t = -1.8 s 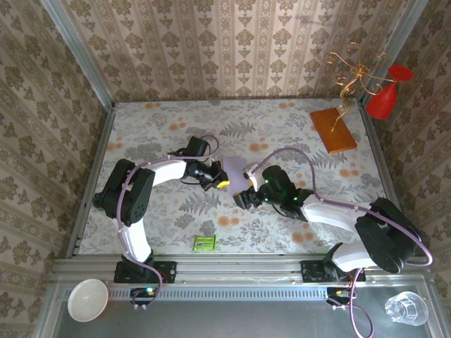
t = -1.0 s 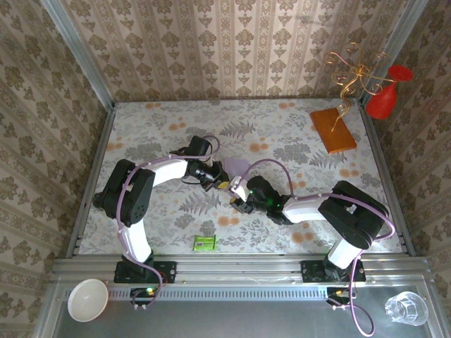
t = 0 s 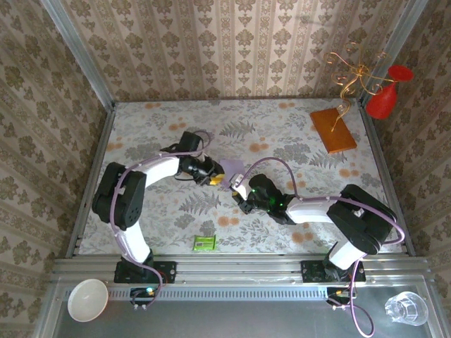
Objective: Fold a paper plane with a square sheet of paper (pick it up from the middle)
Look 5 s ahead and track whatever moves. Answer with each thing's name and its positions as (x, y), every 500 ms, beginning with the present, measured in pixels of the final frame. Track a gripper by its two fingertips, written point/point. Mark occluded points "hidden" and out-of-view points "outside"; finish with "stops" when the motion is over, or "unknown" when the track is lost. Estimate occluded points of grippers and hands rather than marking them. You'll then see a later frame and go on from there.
purple paper sheet: (233, 177) (230, 180) (230, 183) (231, 186) stops
robot's left gripper: (221, 179)/(225, 176) (227, 172)/(231, 170) (229, 180)/(230, 180) (230, 181)/(230, 180) (230, 181)/(231, 180) (230, 181)/(231, 180) (230, 181)/(231, 180) (230, 181)/(231, 180) (217, 175)/(222, 171) (223, 190)/(226, 188) (228, 192)/(229, 191)
robot's right gripper: (235, 191)/(235, 191) (233, 198)/(233, 197) (230, 199)/(231, 199) (234, 194)/(235, 194) stops

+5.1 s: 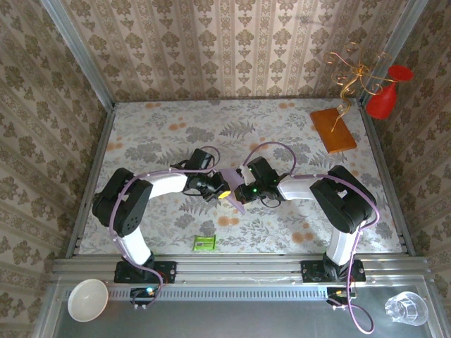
robot's right gripper: (237, 194)/(237, 194) (237, 194)/(238, 194) (237, 194)/(238, 194) (241, 181)/(249, 181) (237, 193)/(237, 193) (234, 202)/(234, 202) (234, 203)/(234, 203) (236, 206)/(236, 205) (245, 213)/(246, 213) (241, 207)/(241, 207) (242, 207)/(242, 207)

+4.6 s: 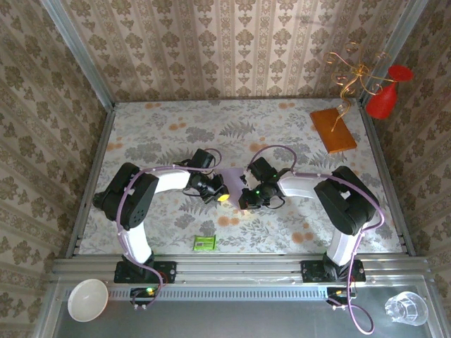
robot's left gripper: (228, 196)/(228, 196) (232, 197)/(232, 197) (234, 201)/(235, 201) (225, 193)/(225, 193) (209, 184)/(210, 184) (218, 194)/(223, 190) (217, 194)/(223, 187) (220, 192)/(224, 188) (224, 187)/(227, 184) stops
robot's right gripper: (241, 207)/(242, 207) (242, 207)/(242, 207) (242, 207)/(243, 207) (243, 207)/(243, 207) (243, 206)/(244, 206) (233, 189)/(237, 189) (239, 192)/(244, 194) stops

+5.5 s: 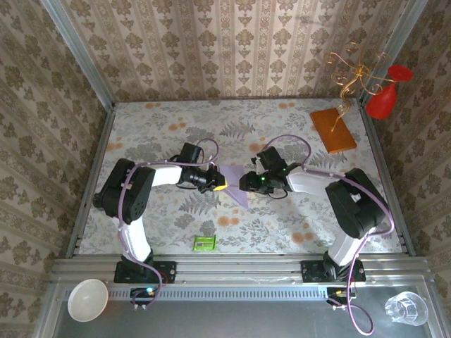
purple paper sheet: (234, 183) (228, 177) (226, 177) (226, 178) (226, 178) (225, 179) (222, 180) (220, 183) stops
robot's left gripper: (227, 185)/(227, 185) (221, 178)/(221, 178) (222, 178)/(223, 177) (222, 179)/(223, 179) (222, 179)/(223, 178) (222, 178)/(224, 177) (206, 173)/(212, 166) (206, 185)/(214, 177) (214, 187)/(223, 178) stops
robot's right gripper: (242, 186)/(251, 187) (239, 185)/(249, 182) (230, 188)/(239, 183) (228, 187)/(237, 181) (232, 190)/(239, 185) (233, 189)/(238, 185) (232, 190)/(235, 188) (228, 192)/(231, 190) stops

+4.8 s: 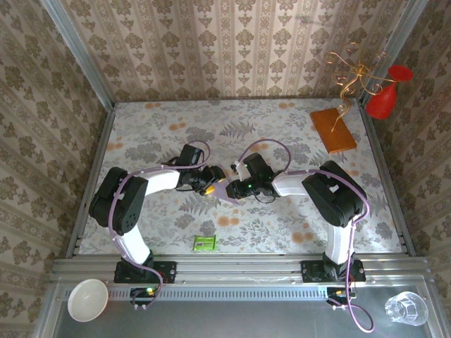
robot's left gripper: (214, 188)/(224, 179) (214, 188)/(223, 180) (214, 188)/(222, 181) (213, 188)/(221, 181) (211, 178)/(217, 172) (223, 177)/(225, 175) (226, 178)/(227, 177) (226, 181)/(226, 180) stops
robot's right gripper: (227, 192)/(231, 191) (229, 192)/(234, 191) (229, 193)/(233, 193) (230, 196)/(232, 195) (230, 195)/(232, 195) (232, 193)/(233, 193) (232, 193)/(233, 193) (231, 192)/(234, 193) (238, 187)/(243, 189) (233, 193)/(236, 193) (231, 194)/(233, 194)

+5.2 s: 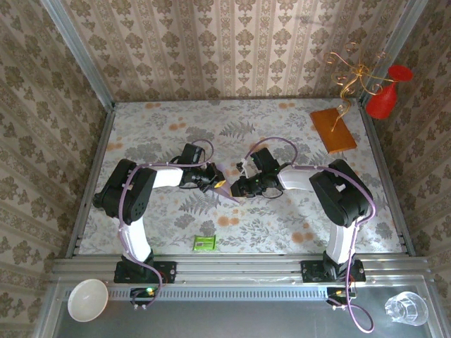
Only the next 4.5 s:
robot's right gripper: (230, 194)/(233, 195) (231, 196)/(234, 196) (231, 197)/(234, 197) (231, 199)/(234, 199) (232, 199)/(235, 199) (233, 197)/(237, 197) (233, 187)/(235, 188) (227, 191)/(228, 191) (231, 187)/(238, 187) (230, 190)/(237, 190)

